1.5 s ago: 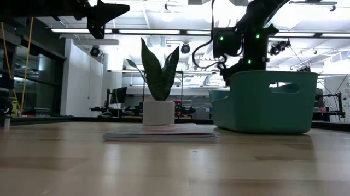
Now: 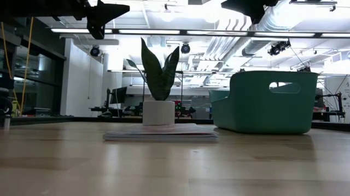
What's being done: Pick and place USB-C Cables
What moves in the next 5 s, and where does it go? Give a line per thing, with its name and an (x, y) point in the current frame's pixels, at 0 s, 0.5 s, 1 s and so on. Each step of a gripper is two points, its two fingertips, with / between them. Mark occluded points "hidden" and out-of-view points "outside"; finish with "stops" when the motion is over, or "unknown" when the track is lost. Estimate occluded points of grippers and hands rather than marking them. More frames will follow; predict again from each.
robot's left gripper: (129, 7)/outside (129, 9)/outside (127, 6)/outside (95, 16)/(94, 16) (90, 43)/(90, 43) (88, 42)/(88, 42) stops
robot's right gripper: outside/(222, 4) outside/(221, 6) outside/(222, 7) outside/(223, 11) (227, 3)/(224, 16) (227, 3)/(224, 17) (233, 2)/(229, 13) (263, 32)/(262, 32) (269, 34)/(269, 34) (267, 63)/(267, 63) (267, 64)/(267, 64)

